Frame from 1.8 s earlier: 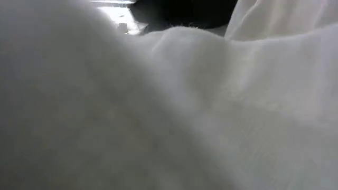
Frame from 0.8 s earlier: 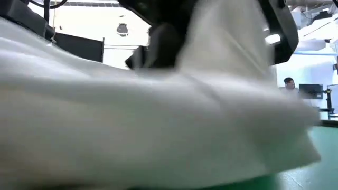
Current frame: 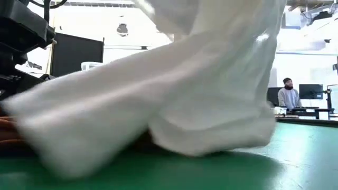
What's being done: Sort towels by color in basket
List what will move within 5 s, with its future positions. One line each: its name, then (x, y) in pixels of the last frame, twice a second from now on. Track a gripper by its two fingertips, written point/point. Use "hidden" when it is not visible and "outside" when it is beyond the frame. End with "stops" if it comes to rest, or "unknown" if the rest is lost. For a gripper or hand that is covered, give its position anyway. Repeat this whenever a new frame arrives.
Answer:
white towel: (177, 87) (269, 79) (256, 108) (258, 125) (259, 131) (259, 127) (275, 100) (303, 59) (326, 30) (334, 34) (336, 39)
orange towel: (84, 131) (84, 131) (84, 131) (84, 131) (84, 131) (84, 131) (86, 130) (89, 129) (93, 128) (96, 128) (97, 128)
left gripper: (0, 127)/(18, 126) (0, 127)/(18, 126) (0, 127)/(20, 126) (0, 127)/(20, 126) (0, 127)/(20, 126) (0, 127)/(21, 126) (1, 126)/(25, 125) (2, 126)/(32, 125) (3, 126)/(41, 125) (14, 125)/(53, 124) (16, 125)/(55, 123)
right gripper: outside outside (275, 46)/(284, 45) (275, 87)/(287, 84) (275, 105)/(313, 111) (271, 105)/(297, 108) outside outside outside outside outside

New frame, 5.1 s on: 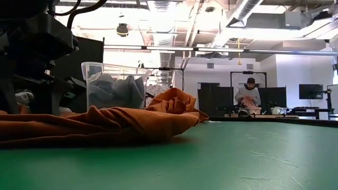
white towel: (336, 40) (335, 34) (334, 32) (334, 32) (336, 42) (335, 47) (336, 52) (334, 57) (331, 55) stops
orange towel: (97, 128) (99, 128) (103, 126) (103, 126) (104, 125) (104, 125) (104, 125) (104, 125) (104, 125) (114, 124) (135, 122)
clear plastic bin: (335, 50) (335, 50) (335, 50) (335, 50) (335, 50) (334, 55) (332, 63) (326, 70) (322, 73) stops
left gripper: (16, 125)/(55, 123) (22, 121)/(59, 122) (54, 100)/(97, 110) (53, 109)/(98, 116) (63, 112)/(103, 117) (64, 112)/(104, 117) (65, 112)/(105, 117) (66, 112)/(106, 117) (65, 112)/(105, 117) (77, 116)/(110, 118) (107, 121)/(123, 119)

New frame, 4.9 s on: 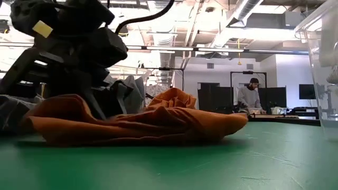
orange towel: (134, 123) (137, 117) (137, 34) (122, 58) (112, 78) (112, 82) (110, 80) (110, 80) (109, 80) (109, 79) (102, 77)
clear plastic bin: (116, 93) (116, 93) (116, 93) (116, 93) (116, 93) (116, 93) (112, 92) (112, 92) (112, 91) (112, 91) (102, 90)
left gripper: (105, 122)/(124, 120) (115, 115)/(121, 113) (128, 28)/(133, 27) (112, 53)/(117, 52) (103, 75)/(110, 74) (105, 85)/(116, 84) (104, 85)/(116, 84) (107, 86)/(119, 84) (109, 86)/(122, 84) (111, 87)/(125, 84) (107, 77)/(118, 75)

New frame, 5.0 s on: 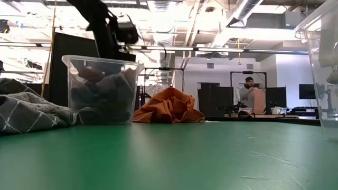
orange towel: (169, 108) (169, 108) (169, 108) (169, 110) (169, 112) (170, 111) (168, 104) (153, 76) (138, 49) (124, 32) (115, 55)
left gripper: (107, 77)/(118, 75) (133, 77)/(141, 77) (159, 78)/(164, 78) (167, 93)/(173, 93) (171, 111)/(177, 111) (171, 110)/(177, 110) (169, 102)/(173, 102) (152, 71)/(156, 71) (135, 39)/(139, 39) (120, 22)/(125, 22) (118, 54)/(122, 54)

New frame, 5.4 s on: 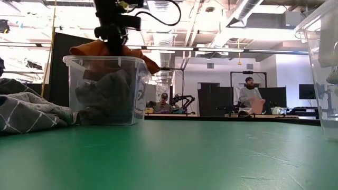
orange towel: (114, 58) (110, 59) (106, 61) (103, 63) stops
left gripper: (115, 60)/(120, 60) (112, 64)/(119, 64) (109, 69)/(119, 68) (106, 70)/(118, 69) (103, 55)/(115, 57) (100, 41)/(113, 45) (92, 39)/(100, 41) (71, 35)/(76, 35) (37, 50)/(43, 50) (14, 65)/(19, 65) (2, 74)/(3, 72)
right gripper: outside outside outside (247, 13)/(250, 16) (245, 25)/(248, 27) (242, 37)/(245, 39) (255, 45)/(258, 46) (256, 54)/(259, 55) (257, 73)/(262, 74) (260, 76)/(265, 77) (261, 56)/(265, 59)

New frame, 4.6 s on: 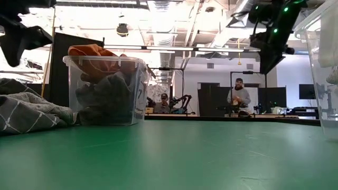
dark gray checked towel: (22, 107) (22, 107) (22, 110) (26, 99) (39, 62) (35, 69) (31, 76) (32, 89) (31, 101) (29, 109) (29, 109)
light gray waffle towel: (38, 110) (38, 110) (38, 110) (39, 110) (51, 110) (80, 114) (110, 117) (121, 119) stops
left gripper: (11, 66)/(17, 66) (0, 77)/(0, 74) (0, 91)/(0, 89) outside outside outside outside (0, 69)/(6, 66) (0, 88)/(5, 85) (0, 109)/(4, 107) (0, 113)/(5, 111)
right gripper: (260, 73)/(265, 74) (261, 52)/(265, 55) (261, 41)/(265, 46) (261, 40)/(264, 44) (257, 41)/(261, 45) (255, 41)/(258, 45) (252, 41)/(256, 45) (251, 41)/(255, 45) (251, 41)/(255, 45) (249, 42)/(253, 47) (247, 46)/(252, 50)

